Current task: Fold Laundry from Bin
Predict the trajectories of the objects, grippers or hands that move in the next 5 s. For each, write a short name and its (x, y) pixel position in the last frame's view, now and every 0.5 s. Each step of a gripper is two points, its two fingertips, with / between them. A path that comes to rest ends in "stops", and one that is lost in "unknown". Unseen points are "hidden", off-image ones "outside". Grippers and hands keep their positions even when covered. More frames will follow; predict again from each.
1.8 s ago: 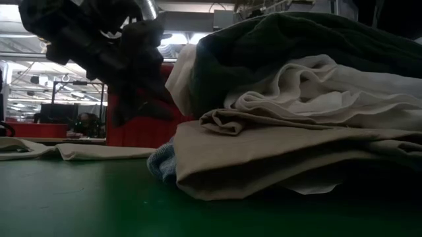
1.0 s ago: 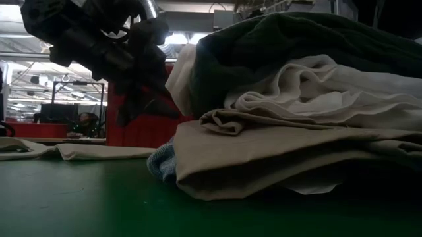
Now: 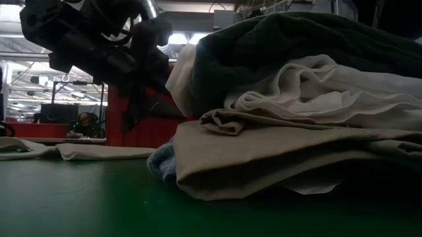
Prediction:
cream cloth with label: (264, 82) (264, 81) (266, 71) (275, 48) (288, 27) (301, 20) (309, 18) hidden hidden hidden hidden
robot's left gripper: (187, 117)/(193, 103) (188, 112)/(193, 100) (191, 75)/(191, 74) outside outside (302, 1)/(302, 1) (303, 14)/(307, 2) outside outside (294, 49)/(297, 43) outside
robot's right gripper: (379, 45)/(365, 45) (379, 45)/(365, 45) (379, 41)/(365, 42) (357, 2)/(346, 8) (354, 2)/(343, 8) outside outside outside outside (335, 35)/(326, 34) (353, 2)/(341, 5)

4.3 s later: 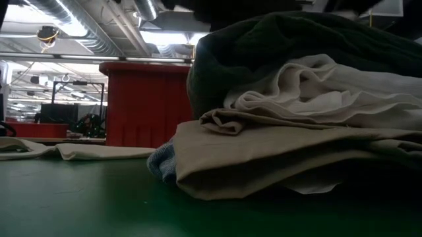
cream cloth with label: hidden hidden (343, 36) (343, 36) (343, 36) (343, 36) (343, 36) (353, 35) (360, 31) (336, 23) (316, 16)
robot's left gripper: (294, 17)/(298, 7) (294, 26)/(296, 21) outside outside outside outside outside outside outside (287, 6)/(289, 1) outside
robot's right gripper: (330, 17)/(322, 18) (337, 19)/(328, 20) outside outside outside outside outside/(417, 77) outside (408, 14)/(406, 14) outside outside

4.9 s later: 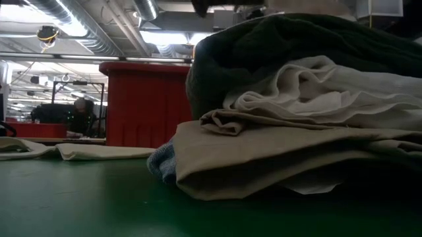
robot's left gripper: outside outside (270, 41)/(272, 39) (270, 36)/(273, 33) outside (289, 71)/(292, 68) (288, 38)/(290, 34) (275, 25)/(278, 22) (253, 71)/(255, 69) outside outside
robot's right gripper: outside outside outside outside outside (296, 77)/(294, 79) (286, 38)/(283, 43) outside/(302, 13) (327, 73)/(319, 79) (336, 8)/(326, 21) (353, 3)/(341, 15)

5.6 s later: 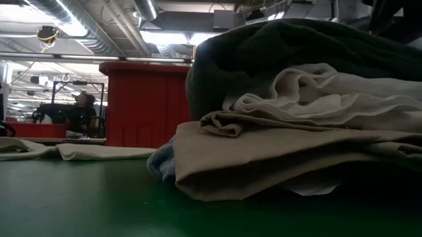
folded dark green garment: (305, 61) (305, 61) (305, 61) (305, 61) (305, 61) (300, 57) (280, 51) (217, 43) (201, 43) stops
folded white garment: (332, 100) (332, 100) (332, 100) (332, 100) (332, 100) (330, 98) (313, 95) (250, 94) (232, 92) stops
folded khaki garment: (303, 154) (303, 154) (303, 154) (303, 154) (303, 154) (297, 155) (277, 156) (218, 156) (204, 155) stops
folded blue jeans: (264, 165) (264, 165) (264, 165) (264, 165) (264, 165) (252, 167) (241, 169) hidden hidden hidden hidden
robot's left gripper: outside (118, 70)/(129, 51) (137, 141)/(155, 122) (151, 166)/(172, 145) (166, 160)/(185, 140) (169, 155)/(171, 154) (120, 179)/(120, 178) (65, 160)/(65, 160) (67, 159)/(67, 159) stops
robot's right gripper: (388, 9)/(377, 20) (396, 16)/(387, 25) (396, 17)/(387, 26) (396, 17)/(387, 26) (396, 17)/(387, 26) (397, 18)/(389, 27) (419, 38)/(414, 45) (421, 98)/outside (384, 129)/(389, 138) (372, 130)/(378, 139) (366, 126)/(373, 138)

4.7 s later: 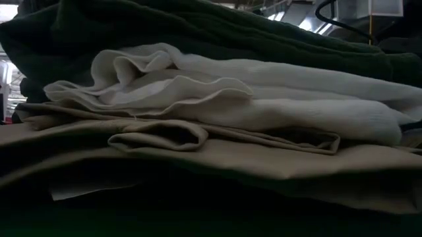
folded dark green garment: (201, 43) (201, 43) (201, 43) (201, 43) (201, 43) (201, 43) (196, 41) (189, 39) (188, 39) (187, 43) (182, 39)
folded white garment: (232, 92) (232, 92) (232, 92) (232, 92) (232, 92) (232, 92) (225, 91) (214, 88) (213, 88) (209, 91) (204, 90)
folded khaki garment: (204, 155) (204, 155) (204, 155) (204, 155) (204, 155) (204, 155) (199, 156) (191, 154) (189, 154) (187, 153) (181, 156)
robot's left gripper: (69, 158)/(69, 158) (69, 157)/(69, 157) (69, 157)/(70, 157) (70, 157)/(70, 157) (70, 157)/(70, 157) (71, 157)/(71, 156) (78, 153)/(78, 153) (79, 152)/(79, 152) (90, 146)/(90, 146) (81, 152)/(82, 151) (75, 155)/(82, 148)
robot's right gripper: (373, 130)/(378, 140) (366, 125)/(376, 141) outside (397, 137)/(410, 161) (376, 139)/(389, 164) (361, 139)/(375, 167) (340, 148)/(357, 175) (326, 147)/(343, 172) (323, 159)/(325, 162) (306, 148)/(308, 152) (306, 146)/(315, 160)

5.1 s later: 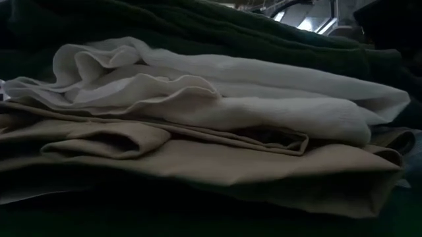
folded dark green garment: (181, 38) (191, 39) (193, 40) (193, 40) (193, 40) (193, 40) (194, 40) (195, 40) (192, 36) (188, 32) (188, 32)
folded white garment: (203, 89) (214, 89) (216, 90) (216, 90) (216, 90) (216, 90) (217, 90) (217, 90) (213, 87) stops
folded khaki garment: (179, 157) (194, 156) (196, 156) (196, 156) (196, 156) (196, 156) (198, 155) (198, 153) (193, 153) (188, 159) (188, 159)
folded blue jeans: (218, 170) (226, 170) (228, 170) (228, 170) (228, 170) (228, 170) (228, 170) hidden hidden hidden hidden
robot's right gripper: (313, 147)/(321, 164) (326, 136)/(335, 150) (345, 118)/(353, 129) (376, 61)/(377, 84) outside outside (411, 140)/(401, 154) (355, 99)/(351, 120) (358, 98)/(353, 120) outside outside

